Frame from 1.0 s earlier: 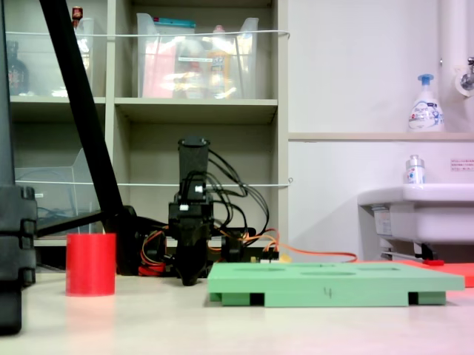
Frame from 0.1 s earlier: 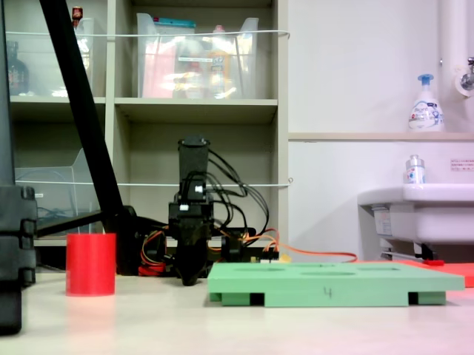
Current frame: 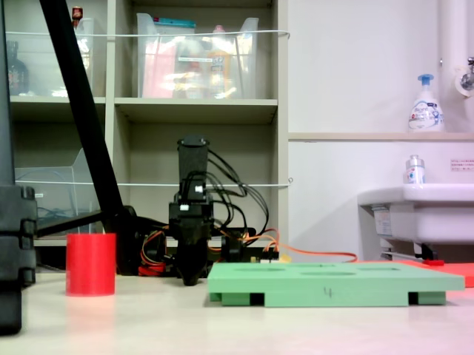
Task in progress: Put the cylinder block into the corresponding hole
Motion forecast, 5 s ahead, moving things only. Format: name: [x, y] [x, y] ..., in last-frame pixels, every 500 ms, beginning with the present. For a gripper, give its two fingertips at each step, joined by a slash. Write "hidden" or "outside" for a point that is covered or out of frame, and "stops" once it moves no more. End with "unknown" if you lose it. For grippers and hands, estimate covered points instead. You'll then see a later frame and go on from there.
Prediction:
red cylinder block: [90, 264] [90, 264] [90, 264] [90, 264] [90, 264] [90, 264] [90, 264] [92, 256] [123, 222] [203, 214] [282, 206]
black robot gripper: [190, 285]/[190, 283] [146, 193]/[148, 196] [121, 200]/[123, 203] [130, 230]/[120, 223] [139, 260]/[118, 244] [136, 265]/[108, 244] [100, 255]/[88, 242] [102, 247]/[85, 242] [138, 213]/[107, 210] [227, 204]/[184, 204] [315, 196]/[260, 199]

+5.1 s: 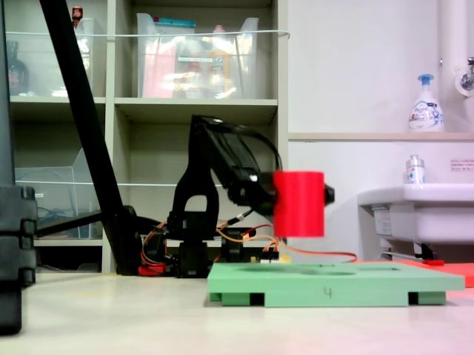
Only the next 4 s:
red cylinder block: [298, 204] [316, 234] [327, 243] [326, 255] [326, 267] stops
black robot gripper: [333, 195]/[276, 198] [351, 223]/[292, 226] [357, 225]/[299, 227] [338, 191]/[280, 197] [318, 157]/[261, 167] [235, 75]/[179, 91] [153, 141]/[141, 146] [168, 201]/[161, 203] [184, 261]/[181, 260]

